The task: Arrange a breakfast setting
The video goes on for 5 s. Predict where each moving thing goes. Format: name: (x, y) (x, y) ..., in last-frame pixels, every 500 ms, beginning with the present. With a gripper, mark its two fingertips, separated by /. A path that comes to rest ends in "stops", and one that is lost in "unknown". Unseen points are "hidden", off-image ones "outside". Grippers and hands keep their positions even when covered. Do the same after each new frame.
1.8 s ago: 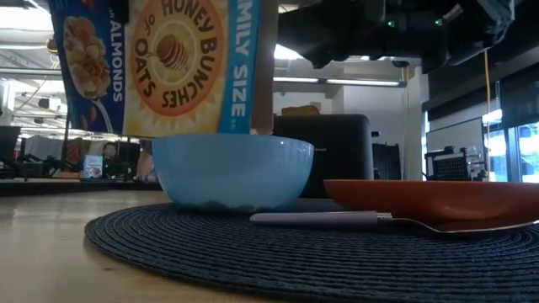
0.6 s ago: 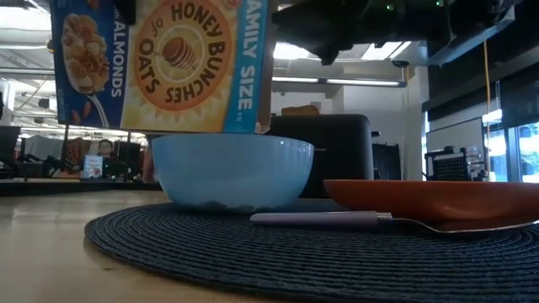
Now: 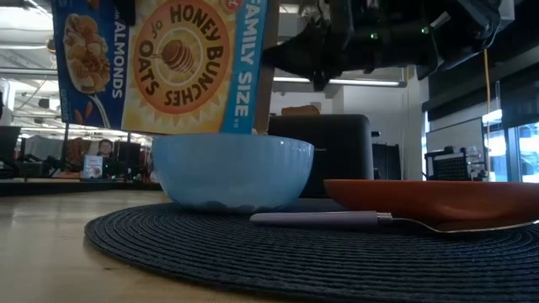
Honey Bunches of Oats cereal box: (164, 59) (163, 55) (163, 49) (165, 48) (165, 35) (170, 34) (177, 35) (180, 51) (181, 51) (182, 42) (180, 46)
robot's left gripper: (146, 34)/(135, 28) (145, 32)/(134, 27) outside outside outside outside outside (176, 2)/outside outside outside outside
robot's right gripper: (261, 61)/(262, 62) (259, 73)/(259, 73) (249, 78)/(249, 78) (251, 89)/(251, 89) (256, 89)/(256, 89) (260, 71)/(260, 78) (276, 67)/(273, 82) (267, 52)/(267, 57) (267, 55)/(267, 55) (265, 59)/(265, 59) (259, 75)/(259, 75)

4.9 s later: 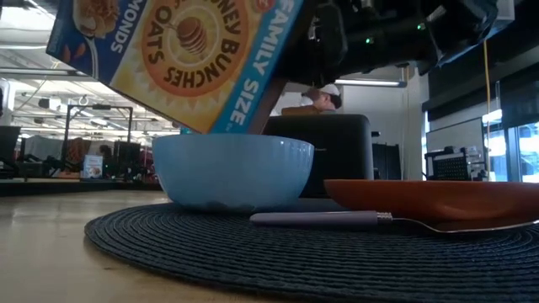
Honey Bunches of Oats cereal box: (181, 46) (179, 46) (177, 46) (176, 47) (175, 47) (179, 47) (179, 44) (173, 32) (168, 21) (155, 22) (135, 25)
robot's right gripper: (259, 73)/(259, 73) (256, 77)/(256, 77) (256, 74)/(256, 74) (254, 79)/(254, 79) (254, 79)/(254, 79) (256, 77)/(256, 77) (261, 55)/(257, 67) (276, 38)/(271, 54) (280, 43)/(276, 62) (311, 52)/(303, 75) (312, 44)/(303, 69)

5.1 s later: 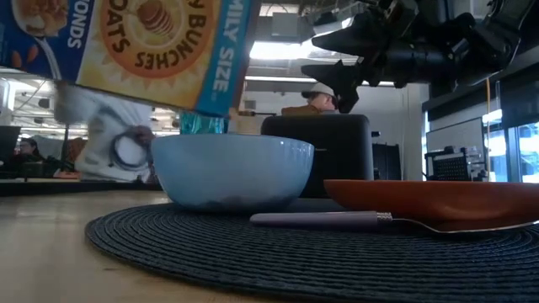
Honey Bunches of Oats cereal box: (131, 25) (123, 30) (125, 32) (135, 15) (145, 3) (157, 7) (170, 15) (181, 14) (183, 8) (175, 3) (166, 0)
robot's right gripper: (311, 44)/(303, 69) (312, 48)/(303, 72) (311, 47)/(302, 72) (314, 50)/(301, 73) (293, 10)/(285, 38) outside outside outside outside outside outside

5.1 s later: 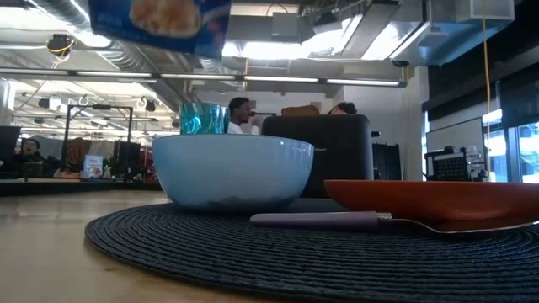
Honey Bunches of Oats cereal box: (164, 0) (165, 33) (161, 69) (156, 90) (150, 110) (146, 114) stops
robot's left gripper: outside (140, 11)/(143, 8) (138, 65)/(143, 64) (137, 88)/(143, 87) (136, 110)/(142, 109) (128, 118)/(141, 119) (124, 87)/(142, 88) (119, 45)/(136, 45) (138, 25)/(151, 24) outside outside
robot's right gripper: outside outside outside outside outside outside outside/(316, 2) outside/(316, 2) outside/(316, 2) outside/(316, 3) (320, 26)/(318, 36)

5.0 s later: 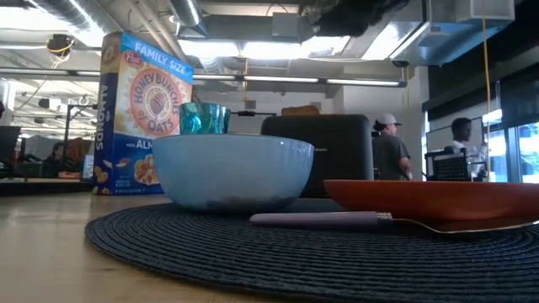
slice of brown bread: (301, 131) (301, 131) (301, 131) (301, 131) (301, 131) (302, 103) (314, 40) (312, 36) (310, 32) (308, 29) (308, 34)
robot's left gripper: outside outside (230, 18)/(240, 14) (233, 20)/(243, 16) (230, 27)/(242, 24) (242, 46)/(253, 45) (271, 25)/(283, 20) (285, 18)/(294, 8) (292, 30)/(304, 20) (296, 31)/(301, 26) (299, 28)/(301, 25)
robot's right gripper: (320, 26)/(318, 36) (320, 73)/(324, 77) (313, 94)/(314, 101) (308, 107)/(309, 111) (306, 111)/(307, 113) (308, 81)/(308, 81) (323, 24)/(323, 24) (317, 13)/(316, 14) (317, 9)/(316, 10) (319, 5)/(319, 6) outside/(320, 10)

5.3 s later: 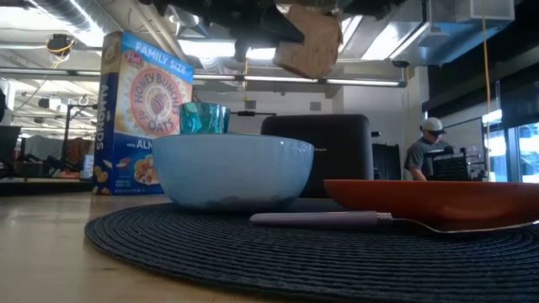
slice of brown bread: (309, 41) (334, 49) (346, 66) (359, 84) (388, 104) (393, 154) hidden hidden hidden hidden hidden
robot's left gripper: (301, 41)/(303, 38) (324, 53)/(327, 49) (344, 86)/(347, 82) (348, 85)/(351, 80) (380, 107)/(384, 102) (377, 150)/(388, 142) (366, 125)/(387, 107) (297, 83)/(311, 73) (95, 42)/(93, 5) outside outside
robot's right gripper: outside/(345, 10) (370, 11)/(362, 29) (373, 16)/(371, 26) (373, 8)/(371, 19) (376, 16)/(374, 27) (376, 16)/(374, 27) (377, 18)/(375, 28) (377, 17)/(375, 28) (375, 12)/(372, 24) outside outside

